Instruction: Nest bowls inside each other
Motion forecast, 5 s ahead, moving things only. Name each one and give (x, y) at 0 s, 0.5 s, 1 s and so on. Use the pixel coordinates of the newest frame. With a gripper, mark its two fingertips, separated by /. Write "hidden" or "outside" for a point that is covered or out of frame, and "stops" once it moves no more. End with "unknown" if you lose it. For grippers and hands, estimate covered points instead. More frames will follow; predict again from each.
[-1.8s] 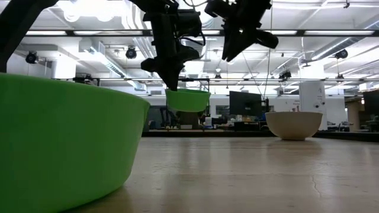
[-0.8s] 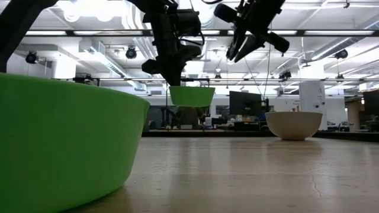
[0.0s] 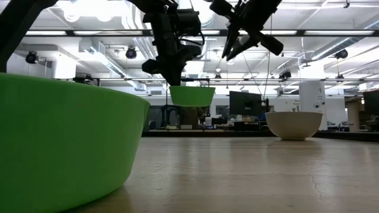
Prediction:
robot's right gripper: (223, 58)/(226, 60) (221, 59)/(225, 61) (213, 52)/(216, 55) (219, 57)/(222, 60) (223, 60)/(226, 63) (227, 63)/(230, 65) stops

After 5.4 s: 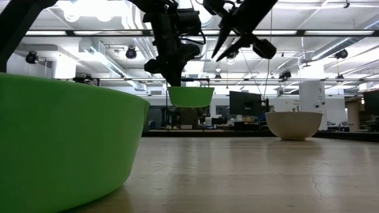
green bowl: (191, 97) (191, 95) (193, 91) (196, 82) (198, 77) (198, 77) (197, 79) (197, 80) (197, 80) (198, 81) (196, 78)
robot's left gripper: (177, 91)/(177, 91) (176, 91)/(176, 91) (177, 89)/(177, 89) (182, 77)/(182, 77) stops
robot's right gripper: (212, 59)/(215, 62) (210, 71)/(214, 73) (218, 67)/(221, 69) (222, 65)/(225, 68) (219, 64)/(222, 66) (218, 72)/(221, 74) (215, 74)/(219, 76) stops

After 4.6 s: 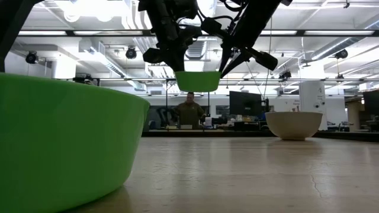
green bowl: (198, 81) (195, 77) (196, 76) (200, 76) (202, 77) (204, 87) (216, 80) (229, 74) (242, 67) (260, 69) (279, 72)
robot's left gripper: (183, 76)/(183, 76) (183, 76)/(185, 75) (183, 76)/(185, 75) (187, 74)/(190, 72) (188, 67)/(190, 65) (185, 66)/(188, 64) (183, 61)/(185, 59) (191, 46)/(193, 44) (197, 52)/(199, 51) (193, 42)/(195, 40) (189, 37)/(191, 35)
robot's right gripper: (218, 76)/(218, 76) (216, 75)/(216, 75) (217, 75)/(217, 75) (223, 81)/(223, 81) (224, 86)/(224, 86) (226, 88)/(226, 88) (231, 88)/(231, 88) (241, 79)/(241, 79) (262, 66)/(262, 66) (283, 61)/(284, 61) (300, 71)/(300, 71)

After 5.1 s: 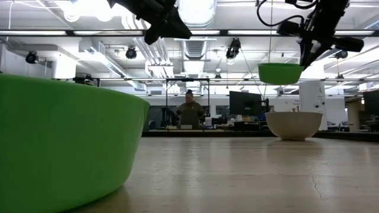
green bowl: (281, 73) (289, 80) (294, 90) (294, 98) (288, 97) (286, 95) (289, 95) (295, 99) (294, 107) (293, 114) (297, 118)
robot's left gripper: (189, 37)/(191, 35) (189, 37)/(191, 35) (189, 37)/(191, 35) (193, 42)/(194, 41) (190, 50)/(191, 49) stops
robot's right gripper: (301, 71)/(301, 71) (311, 78)/(311, 78) (315, 86)/(315, 86) (310, 94)/(310, 94) (308, 94)/(308, 94) (305, 91)/(305, 91) (314, 93)/(314, 93) (314, 93)/(314, 93) (313, 105)/(313, 105) (315, 111)/(315, 111) (314, 109)/(317, 110)

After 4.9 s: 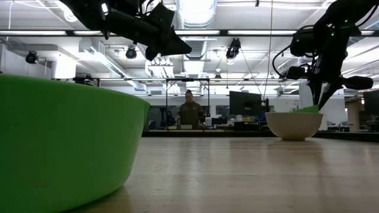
robot's right gripper: (315, 109)/(317, 110) (309, 106)/(318, 108) (303, 93)/(310, 95) (300, 87)/(303, 88) (295, 81)/(297, 83) (290, 68)/(292, 70) (280, 49)/(282, 51) (280, 25)/(281, 27) (284, 24)/(285, 26) (297, 17)/(298, 20) (295, 24)/(295, 26)

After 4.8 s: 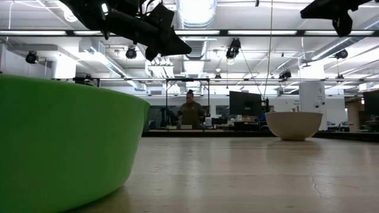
robot's left gripper: (190, 51)/(191, 50) (190, 51)/(191, 50) (190, 51)/(191, 50) (190, 51)/(191, 50) (190, 51)/(191, 50) (168, 56)/(168, 55) (138, 54)/(140, 52) (118, 67)/(121, 65) (76, 70)/(78, 68) (55, 71)/(57, 69) (41, 85)/(44, 83)

